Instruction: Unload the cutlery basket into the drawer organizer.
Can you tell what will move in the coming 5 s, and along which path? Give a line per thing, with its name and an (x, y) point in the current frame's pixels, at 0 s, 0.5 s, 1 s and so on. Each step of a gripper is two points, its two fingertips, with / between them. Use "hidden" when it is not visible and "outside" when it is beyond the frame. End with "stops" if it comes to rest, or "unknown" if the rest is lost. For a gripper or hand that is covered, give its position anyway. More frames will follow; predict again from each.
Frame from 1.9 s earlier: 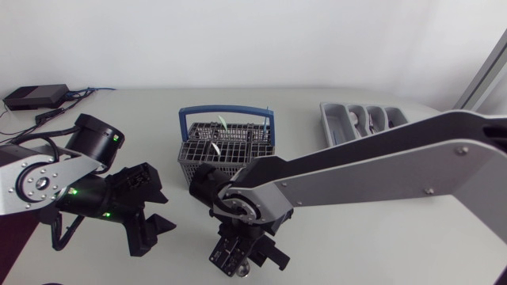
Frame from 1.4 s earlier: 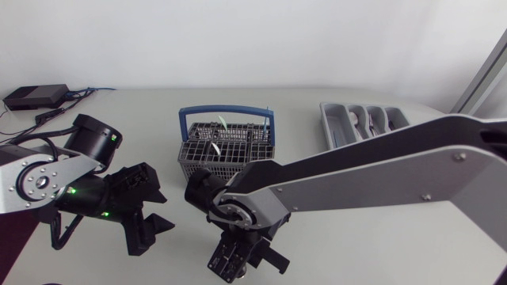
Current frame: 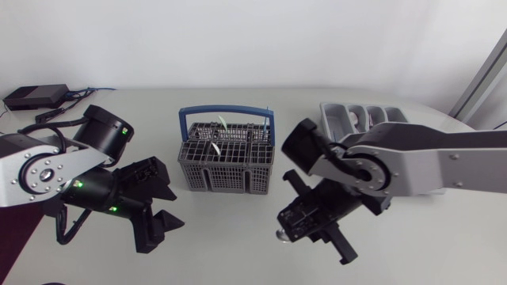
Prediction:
metal spoon: (303, 229) (363, 199) (394, 182) (395, 181) hidden hidden hidden hidden (394, 180) stops
robot's left gripper: (175, 204)/(184, 240) (186, 173)/(196, 207) (191, 146)/(198, 182) (195, 141)/(194, 179) (206, 131)/(197, 172) (212, 140)/(199, 172) (215, 151)/(204, 171) (216, 149)/(207, 166) (218, 143)/(209, 159) (216, 142)/(206, 159) (219, 150)/(208, 165)
robot's right gripper: (297, 233)/(296, 232) (360, 202)/(360, 201) (386, 178)/(386, 177) (393, 183)/(391, 173) (376, 184)/(372, 153) (327, 210)/(324, 172) (304, 233)/(302, 190) (305, 241)/(303, 196) (306, 243)/(304, 198) (308, 243)/(307, 198) (309, 244)/(308, 199)

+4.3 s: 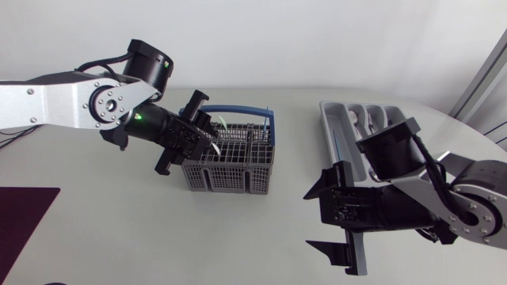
white plastic spoon: (219, 158) (219, 158) (219, 158) (219, 157) (218, 151) (204, 135) (215, 138) (269, 154) (276, 159) (282, 164) (283, 164)
robot's left gripper: (217, 142)/(207, 158) (215, 145)/(205, 160) (219, 151)/(208, 164) (216, 151)/(212, 157) (214, 141)/(210, 146) (196, 123)/(192, 129) (198, 122)/(196, 131) (242, 145)/(245, 152) (263, 166)/(267, 169) stops
robot's right gripper: (307, 245)/(305, 200) (310, 244)/(308, 199) (310, 245)/(309, 200) (312, 246)/(310, 201) (311, 246)/(310, 199) (307, 257)/(306, 206) (304, 242)/(313, 192) (304, 216)/(325, 172) (288, 195)/(313, 156) (280, 187)/(294, 162) (276, 177)/(286, 160)

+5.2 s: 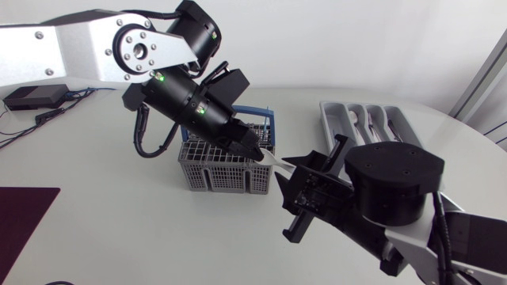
white plastic spoon: (283, 164) (284, 168) (288, 174) (292, 180) (324, 185) (382, 184) (398, 169) (402, 177) (406, 178) stops
robot's left gripper: (259, 164)/(264, 167) (259, 168)/(263, 170) (261, 169)/(268, 173) (261, 169)/(271, 174) (230, 107)/(258, 115) (210, 111)/(239, 128) (196, 123)/(222, 145) (186, 131)/(212, 154) (174, 148)/(197, 177) (171, 181)/(190, 211) (179, 191)/(186, 199)
robot's right gripper: (276, 174)/(284, 160) (278, 169)/(281, 164) (279, 170)/(280, 167) (280, 170)/(281, 167) (318, 192)/(319, 189) (375, 189)/(375, 187) (390, 170)/(390, 168) (395, 177)/(395, 173) (391, 169)/(392, 150) (317, 148)/(326, 128) (279, 125)/(282, 123)

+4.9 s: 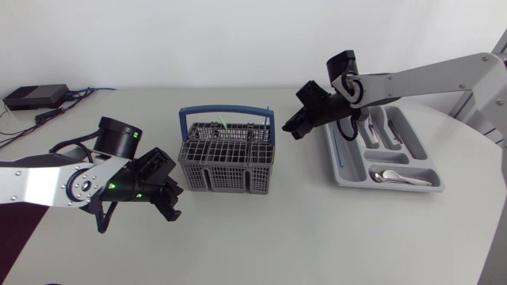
blue chopstick: (265, 133) (268, 138) (266, 149) (257, 167) (255, 170) (255, 170) (255, 170) (256, 166) (258, 156) (269, 137) (293, 106)
light green plastic spoon: (227, 132) (231, 132) (238, 135) (250, 142) stops
robot's left gripper: (176, 190)/(186, 202) (184, 176)/(188, 180) (188, 149)/(192, 152) (201, 124)/(205, 127) (179, 129)/(188, 135) (182, 148)/(192, 158) (180, 157)/(190, 167) (181, 156)/(191, 167) (182, 159)/(192, 171) (181, 162)/(191, 175) (181, 164)/(191, 176)
robot's right gripper: (283, 130)/(287, 126) (264, 127)/(264, 127) (273, 149)/(273, 149) (267, 180)/(267, 180) (278, 173)/(286, 157) (258, 182)/(267, 162) (250, 168)/(254, 158) (253, 163)/(253, 162) (257, 151)/(257, 151) (261, 129)/(261, 129) (293, 94)/(293, 94)

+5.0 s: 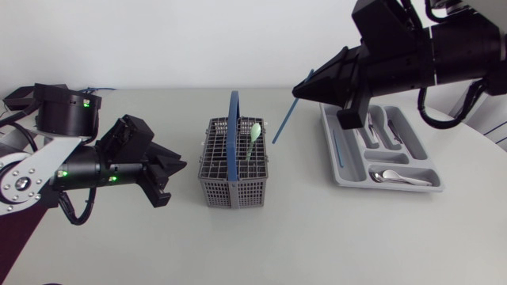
blue chopstick: (293, 106) (336, 120) (353, 138) (352, 144) (349, 138) (346, 144) (345, 146) (345, 146) (345, 146) (345, 146) hidden
light green plastic spoon: (252, 143) (252, 143) (252, 143) (252, 143) (252, 143) (252, 143) (252, 143) (252, 143) (253, 152) (248, 177) (249, 177)
gray cutlery basket with blue handle: (234, 160) (234, 160) (234, 160) (234, 160) (234, 160) (234, 160) (234, 160) (234, 160) (233, 164) (238, 175) (243, 173)
robot's left gripper: (181, 164)/(191, 176) (183, 166)/(193, 180) (184, 168)/(193, 181) (184, 168)/(193, 181) (184, 170)/(193, 183) (186, 189)/(192, 200) (205, 210)/(208, 218) (212, 205)/(214, 212) (200, 198)/(203, 205) (188, 187)/(191, 193) (198, 174)/(201, 179)
robot's right gripper: (293, 94)/(293, 94) (345, 103)/(345, 103) (358, 119)/(358, 119) (350, 134)/(350, 134) (343, 125)/(358, 122) (309, 108)/(329, 100) (273, 120)/(276, 119) (259, 114)/(259, 113) (265, 126)/(265, 126) (284, 166)/(284, 166) (295, 171)/(295, 171)

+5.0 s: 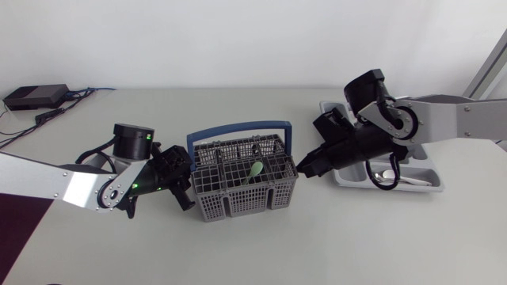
light green plastic spoon: (249, 177) (261, 175) (255, 168) (253, 165) (253, 165) (253, 165) (253, 165) (253, 165) (253, 157) (288, 137) (362, 136)
gray cutlery basket with blue handle: (243, 173) (256, 169) (250, 162) stops
robot's left gripper: (198, 174)/(201, 179) (211, 168)/(214, 173) (202, 156)/(205, 161) (184, 155)/(188, 160) (183, 170)/(186, 176) (196, 180)/(200, 187) (194, 178)/(197, 185) (191, 176)/(195, 183) (185, 170)/(192, 180) (179, 165)/(186, 175) (175, 164)/(183, 175)
robot's right gripper: (295, 171)/(295, 171) (307, 172)/(307, 172) (297, 167)/(297, 167) (312, 160)/(313, 159) (292, 162)/(304, 157) (270, 159)/(284, 155) (254, 158)/(268, 155) (251, 160)/(259, 159) (255, 151)/(255, 151) (275, 131)/(275, 131) (384, 122)/(384, 122)

